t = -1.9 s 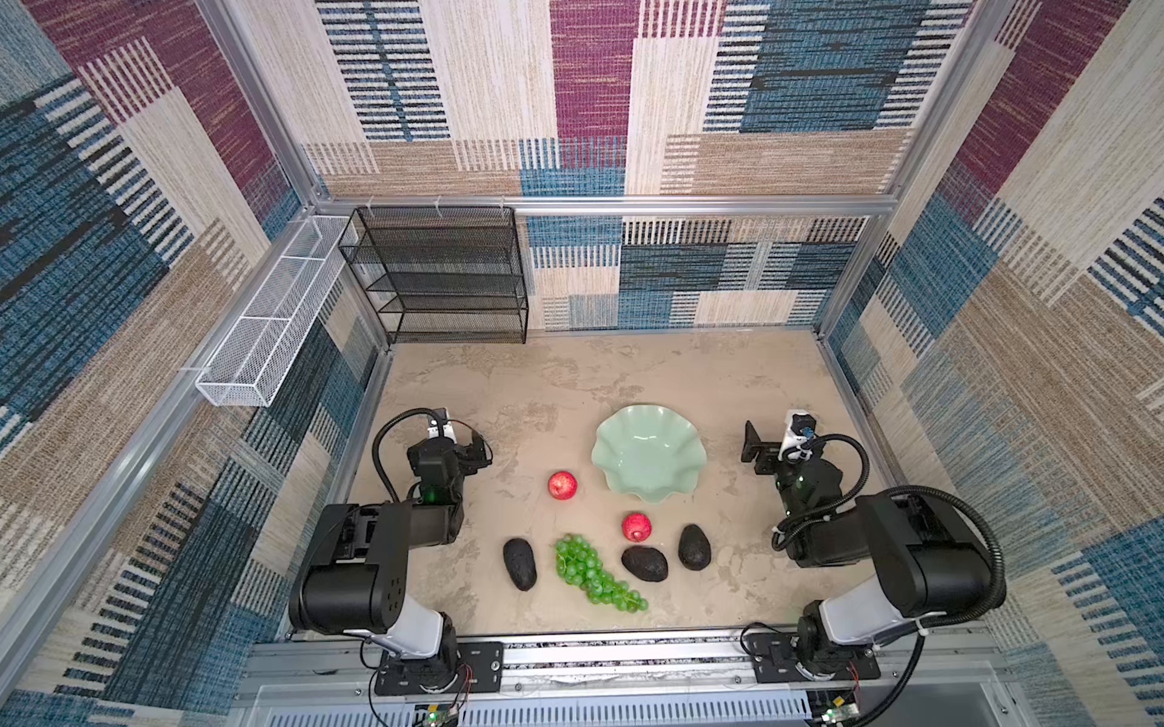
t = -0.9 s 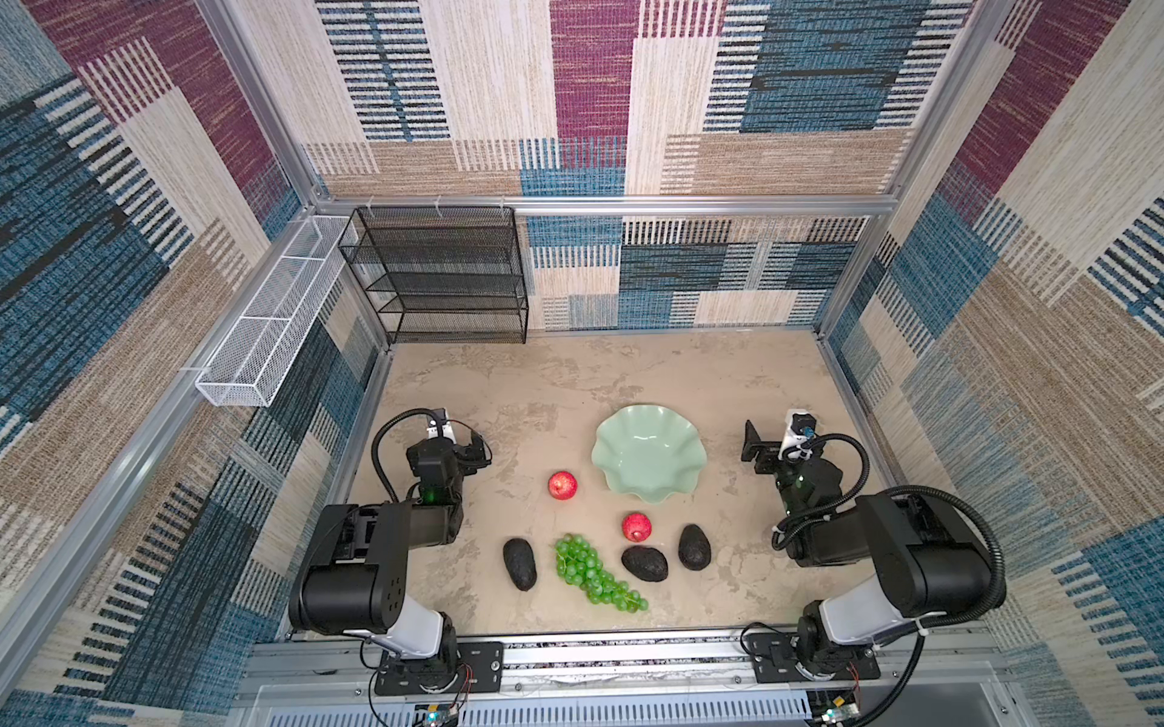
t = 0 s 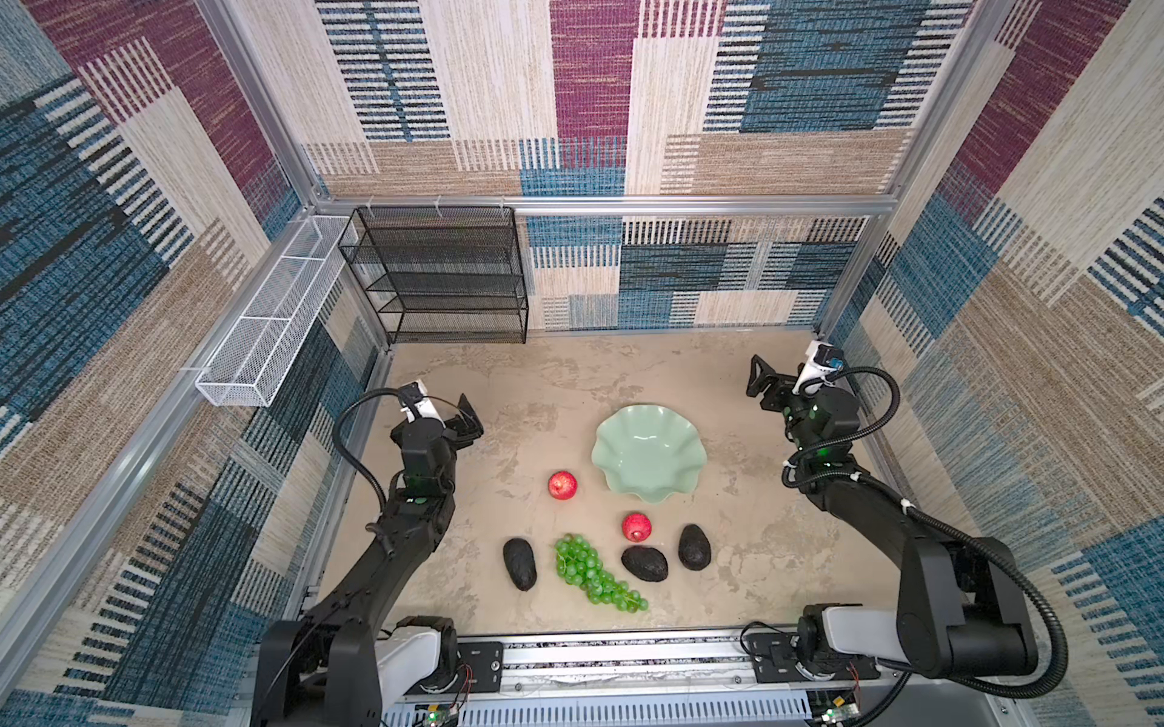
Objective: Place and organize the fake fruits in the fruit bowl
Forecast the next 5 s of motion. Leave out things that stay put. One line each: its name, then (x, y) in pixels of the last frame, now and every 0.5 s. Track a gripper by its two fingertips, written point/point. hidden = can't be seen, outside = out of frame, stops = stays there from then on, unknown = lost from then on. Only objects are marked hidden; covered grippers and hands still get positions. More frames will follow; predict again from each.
slender dark avocado: (520, 563) (520, 563) (520, 563) (539, 540) (586, 483) (629, 435) (633, 447) stops
dark avocado: (695, 547) (695, 547) (695, 547) (695, 547) (695, 547) (695, 547) (695, 547) (695, 547) (695, 547) (698, 547) (702, 501)
robot's left gripper: (420, 415)/(466, 399) (472, 475)/(509, 459) (488, 564)/(528, 549) (509, 558)/(530, 550) (556, 460)/(580, 457) (623, 424)/(645, 426) (626, 440)/(651, 443) (622, 404)/(656, 407) (496, 407)/(538, 400) (462, 449)/(504, 437) (461, 454)/(502, 442)
robot's right gripper: (754, 358)/(797, 366) (738, 375)/(776, 384) (735, 383)/(773, 392) (735, 384)/(773, 393) (735, 385)/(772, 394) (737, 395)/(775, 405) (737, 397)/(775, 407) (699, 435)/(737, 441) (672, 539)/(712, 542) (685, 549)/(711, 551) (690, 507)/(716, 510)

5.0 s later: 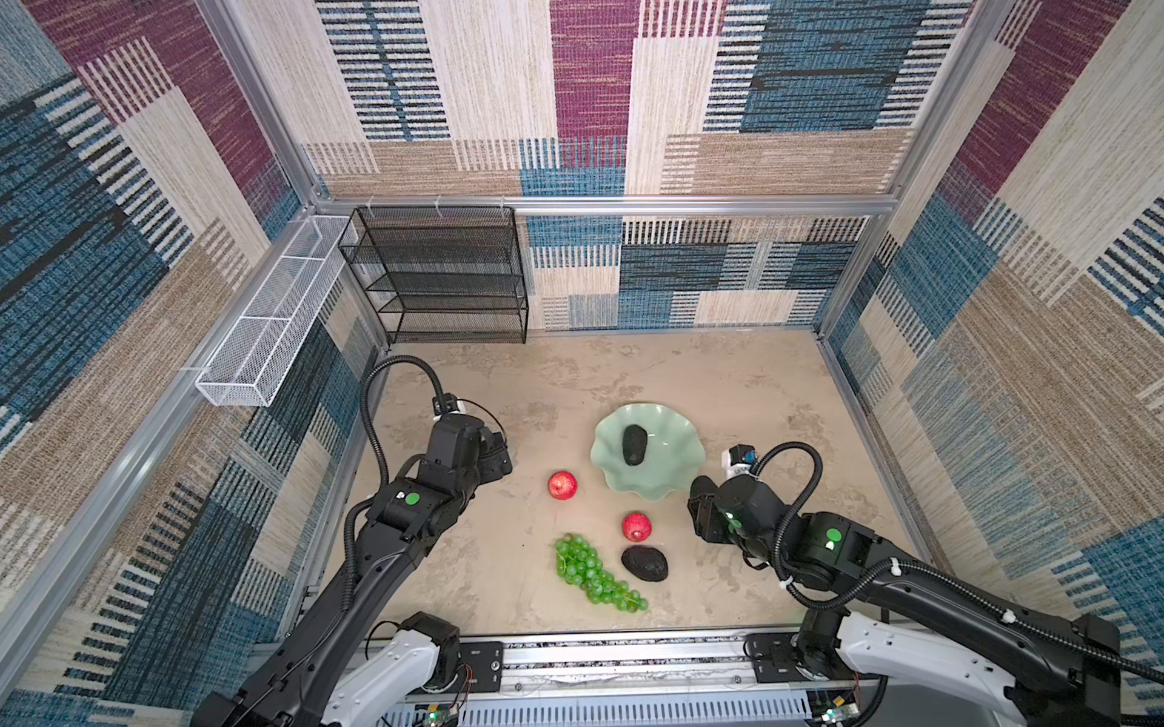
dark avocado: (702, 498) (671, 440) (655, 443) (653, 458) stops
red apple: (562, 485) (562, 485) (562, 485) (562, 485) (562, 485) (562, 485) hidden hidden hidden (654, 431) (655, 431)
robot's left gripper: (460, 454)/(501, 442) (457, 460)/(497, 447) (458, 465)/(499, 452) (463, 468)/(502, 454) (502, 477)/(536, 465) (545, 485)/(580, 477) (547, 483)/(570, 479) (620, 417)/(643, 418) (647, 421)/(669, 424) (645, 423)/(673, 426) (594, 386)/(629, 386)
robot's right gripper: (689, 504)/(716, 506) (660, 445)/(685, 446) (643, 445)/(666, 445) (638, 448)/(668, 447) (653, 404)/(695, 405) (662, 415)/(704, 415) (667, 416)/(710, 416) (685, 446)/(725, 450) (695, 469)/(732, 478) (690, 472)/(728, 479) (647, 564)/(684, 555)

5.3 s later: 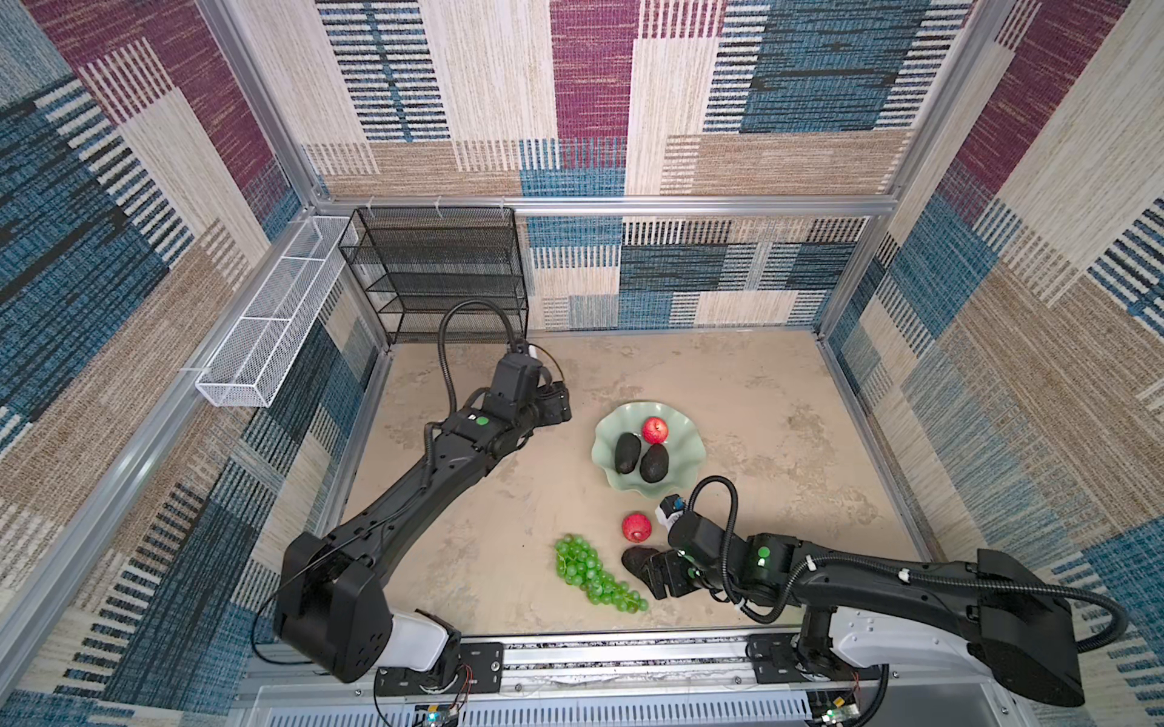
dark avocado: (644, 563) (642, 563) (657, 556) (668, 497) (649, 475) (633, 469) stops
red pomegranate: (637, 527) (635, 527) (637, 529) (642, 537) (645, 539) (646, 540) (646, 540) (647, 539) (653, 535) (664, 493) (651, 420)
robot's left gripper: (532, 399)/(567, 393) (486, 439)/(520, 426) (482, 443)/(515, 429) (481, 446)/(514, 431) (474, 449)/(506, 432) (471, 450)/(503, 433) (472, 453)/(504, 436) stops
robot's right gripper: (640, 573)/(677, 560) (628, 569)/(661, 551) (646, 564)/(667, 555) (656, 497)/(679, 491) (628, 460)/(648, 449) (618, 475)/(640, 461) (626, 469)/(656, 451) (635, 547)/(665, 529) (637, 544)/(659, 533) (670, 504)/(694, 500) (638, 418)/(660, 413)

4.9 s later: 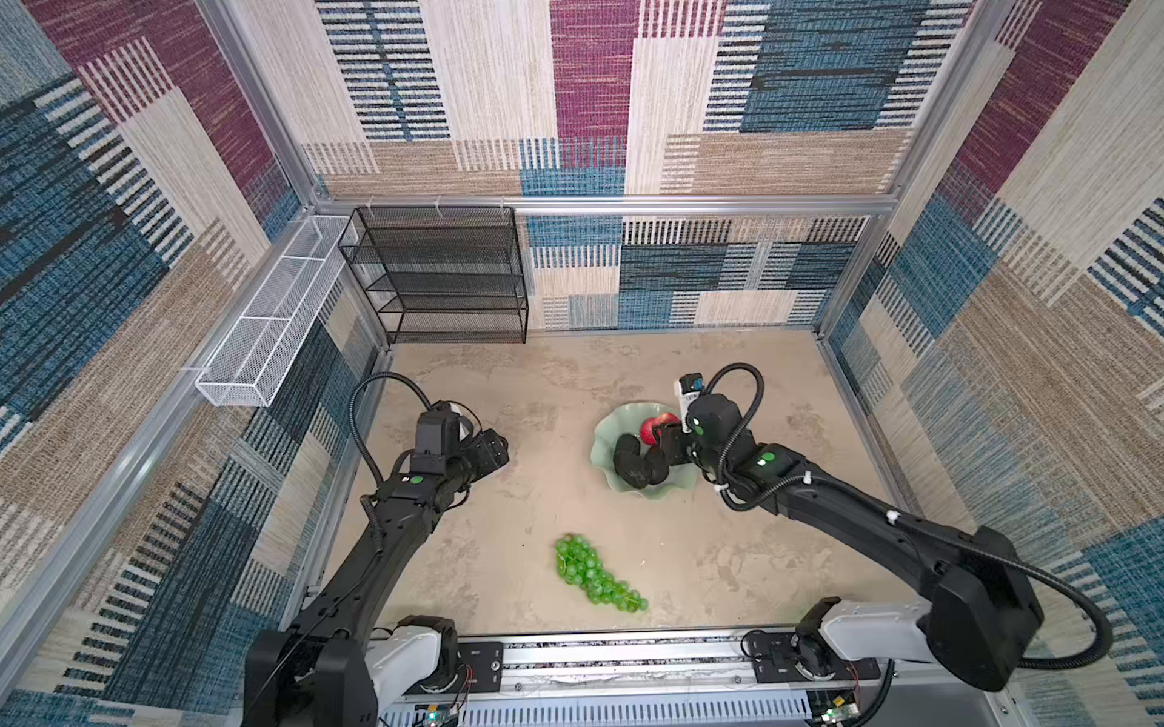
red pomegranate: (666, 427) (638, 416) stops
green grape bunch: (595, 574) (595, 574) (595, 574) (595, 574) (595, 574) (595, 574) (586, 574) (588, 554) (614, 494) (648, 447) (659, 453)
robot's right gripper: (653, 430)/(677, 426) (624, 422)/(645, 416) (622, 422)/(650, 414) (621, 468)/(656, 447) (592, 570)/(614, 527) (573, 585)/(595, 545) (558, 578)/(573, 549) (571, 553)/(580, 540) (595, 473)/(605, 464) (645, 413)/(657, 408) (637, 427)/(654, 421)

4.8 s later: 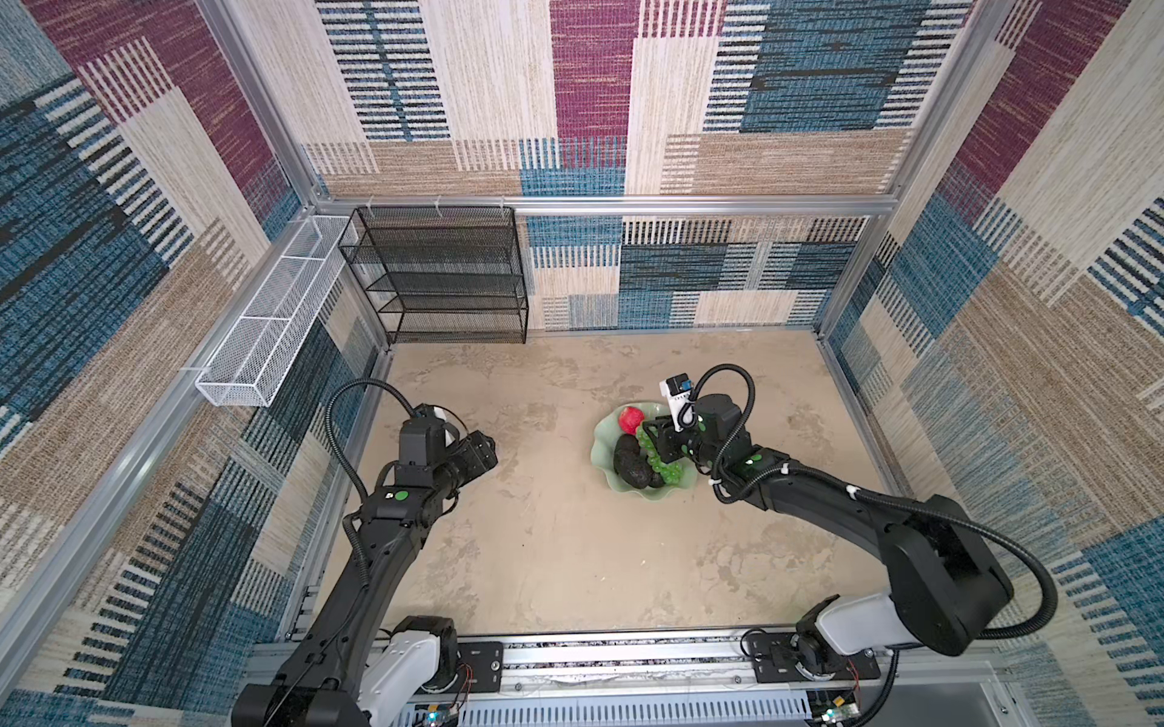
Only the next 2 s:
robot's left gripper: (462, 460)/(493, 442) (459, 449)/(491, 433) (421, 456)/(469, 442) (426, 458)/(473, 450) (430, 441)/(475, 435)
robot's right gripper: (643, 425)/(655, 421) (631, 417)/(668, 403) (716, 417)/(762, 415) (756, 429)/(806, 437) (752, 423)/(800, 425)

